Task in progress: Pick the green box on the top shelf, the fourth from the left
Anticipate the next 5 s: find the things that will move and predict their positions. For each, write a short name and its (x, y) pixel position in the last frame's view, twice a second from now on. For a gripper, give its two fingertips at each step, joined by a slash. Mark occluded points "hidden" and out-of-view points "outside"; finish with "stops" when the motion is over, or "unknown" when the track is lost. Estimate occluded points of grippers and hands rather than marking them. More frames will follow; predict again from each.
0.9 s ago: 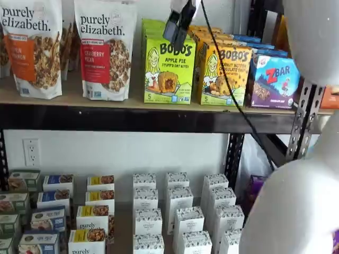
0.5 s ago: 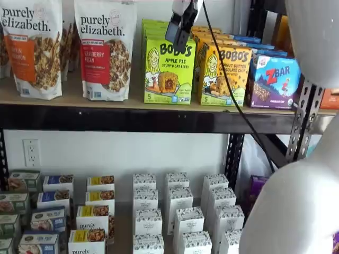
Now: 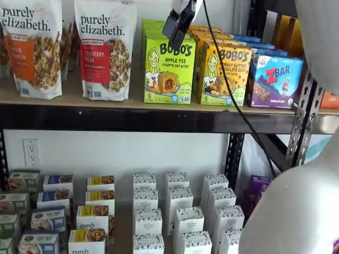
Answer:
white gripper with black fingers: (173, 48)/(166, 35) (171, 46)/(165, 31) (170, 44)/(165, 29) (171, 44)/(166, 29) (173, 47)/(168, 33) (174, 52)/(169, 38) (175, 57)/(170, 40) (175, 62)/(170, 43) (174, 64)/(171, 46) (173, 66)/(170, 51) (171, 66)/(170, 56)

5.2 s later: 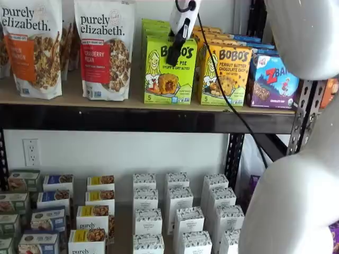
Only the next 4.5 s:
green Bobo's apple pie box: (169, 71) (169, 71) (169, 71) (169, 71) (171, 70) (176, 69) (181, 69) (188, 76) (194, 87) (197, 97)
white gripper with black fingers: (171, 65)/(169, 58) (170, 64)/(169, 57) (170, 64)/(169, 57) (169, 63)/(168, 56) (172, 61)/(171, 55) (177, 60)/(176, 53) (182, 60)/(181, 53) (189, 67)/(187, 60) (195, 78)/(193, 71) (198, 89)/(195, 81)

